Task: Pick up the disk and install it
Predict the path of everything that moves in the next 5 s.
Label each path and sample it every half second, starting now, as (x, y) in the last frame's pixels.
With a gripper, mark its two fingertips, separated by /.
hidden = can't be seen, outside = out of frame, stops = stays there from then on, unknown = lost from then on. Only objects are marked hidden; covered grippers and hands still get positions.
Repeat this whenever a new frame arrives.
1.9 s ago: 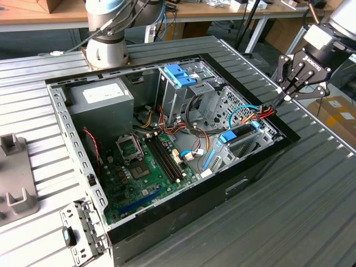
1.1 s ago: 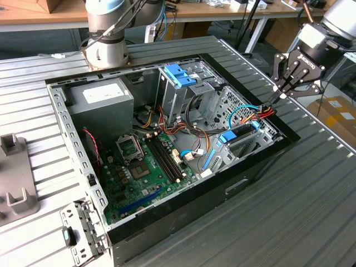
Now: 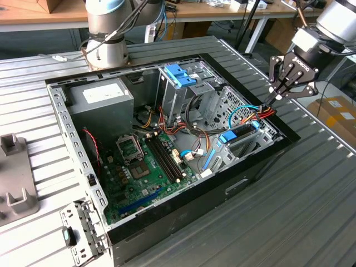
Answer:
gripper: (269, 101)/(270, 101) (269, 101)/(269, 101) (269, 102)/(269, 102) (270, 104)/(270, 104) (273, 107)/(273, 107) (275, 109)/(275, 110) (275, 111)/(275, 111) (276, 111)/(276, 111) (279, 107)/(279, 107) (282, 104)/(282, 104) (279, 114)/(279, 114)

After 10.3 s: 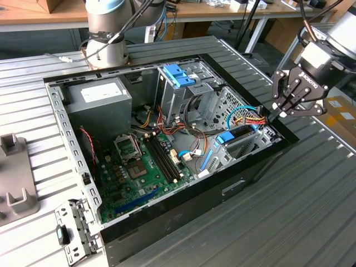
gripper: (271, 117)/(271, 117) (271, 119)/(271, 119) (271, 122)/(271, 122) (272, 124)/(272, 124) (273, 123)/(273, 123) (275, 120)/(275, 120) (276, 118)/(276, 118) (276, 118)/(276, 118) (278, 118)/(278, 118) (280, 117)/(280, 117) (283, 116)/(284, 116)

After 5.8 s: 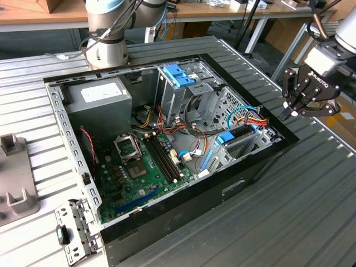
gripper: (285, 115)/(285, 115) (284, 115)/(284, 115) (284, 116)/(284, 116) (284, 116)/(284, 116) (284, 116)/(284, 116) (284, 117)/(284, 117) (284, 117)/(284, 117) (284, 117)/(284, 117) (279, 114)/(289, 120) (276, 113)/(292, 121) (276, 114)/(292, 121)

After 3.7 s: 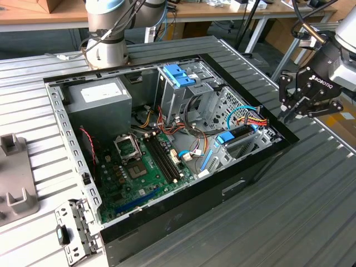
gripper: (281, 116)/(286, 119) (278, 113)/(291, 120) (276, 113)/(292, 121) (275, 114)/(291, 122) (272, 115)/(288, 123) (270, 116)/(286, 123) (268, 117)/(284, 124) (267, 118)/(283, 125) (265, 119)/(281, 126) stops

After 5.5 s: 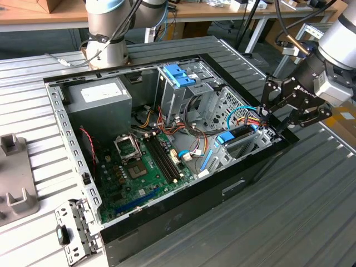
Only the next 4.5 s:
gripper: (263, 120)/(279, 127) (265, 121)/(275, 126) (269, 123)/(272, 125) (269, 123)/(272, 125) (269, 122)/(272, 124) (267, 123)/(271, 124) (265, 123)/(268, 125) (264, 123)/(267, 125) stops

